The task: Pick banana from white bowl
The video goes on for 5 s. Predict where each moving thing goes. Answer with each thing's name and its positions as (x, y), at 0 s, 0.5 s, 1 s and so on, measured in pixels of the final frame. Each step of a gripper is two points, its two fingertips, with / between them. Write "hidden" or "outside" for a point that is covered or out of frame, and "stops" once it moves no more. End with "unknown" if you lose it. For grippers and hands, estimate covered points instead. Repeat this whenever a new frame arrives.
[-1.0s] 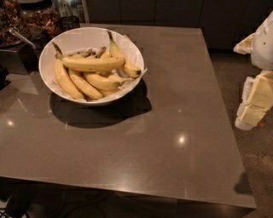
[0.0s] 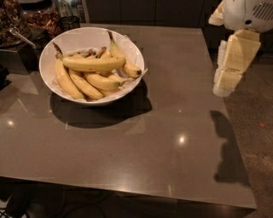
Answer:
robot gripper: (222, 94)/(218, 89) (211, 84)/(207, 79) (191, 76)/(187, 71) (164, 70)/(162, 65) (148, 65)/(146, 60) (135, 60)/(134, 56) (118, 56)/(118, 52) (106, 56)/(106, 51) (99, 59)/(100, 51) (94, 63)/(96, 53) (94, 69)/(96, 57)

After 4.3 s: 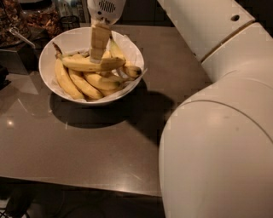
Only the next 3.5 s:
yellow banana: (92, 63) (92, 63) (92, 63) (92, 63) (93, 62) (98, 48) (102, 43) (104, 43)
robot gripper: (95, 61)/(96, 52) (94, 67)/(96, 56) (93, 73)/(96, 60) (93, 76)/(96, 64) (94, 73)/(96, 64) (101, 60)/(102, 51) (108, 57)/(107, 47) (113, 58)/(110, 47)

